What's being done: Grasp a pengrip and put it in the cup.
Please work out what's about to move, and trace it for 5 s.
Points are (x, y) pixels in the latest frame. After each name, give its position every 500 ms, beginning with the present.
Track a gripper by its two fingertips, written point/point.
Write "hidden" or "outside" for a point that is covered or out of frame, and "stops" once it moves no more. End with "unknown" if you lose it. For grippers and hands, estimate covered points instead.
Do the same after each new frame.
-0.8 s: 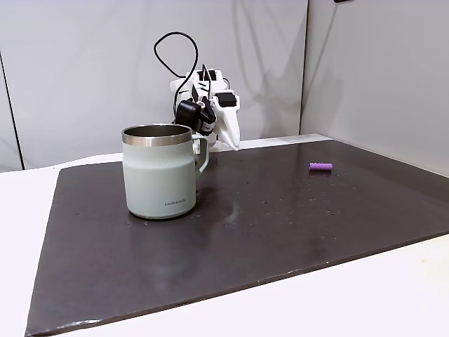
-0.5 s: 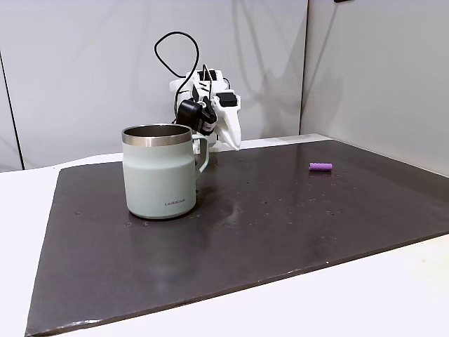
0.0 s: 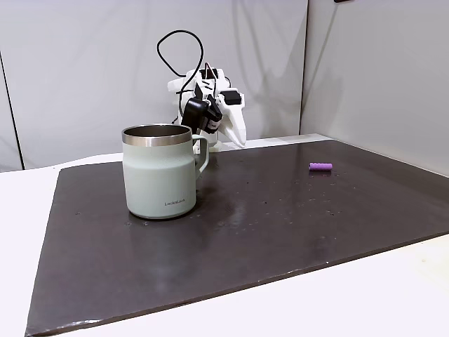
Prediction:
purple pen grip: (321, 166) (321, 166) (321, 166) (321, 166) (321, 166) (321, 166) (314, 164) (286, 135) (230, 112) (175, 91) (164, 109)
white robot gripper: (243, 147)/(241, 146) (255, 139)/(252, 138) (276, 142)/(274, 141) (295, 151)/(293, 149) (311, 164)/(305, 157) (324, 174)/(316, 164) (315, 169)/(312, 164) (287, 138)/(286, 135) (231, 115)/(229, 112) (177, 93)/(177, 91) (162, 93)/(167, 88)

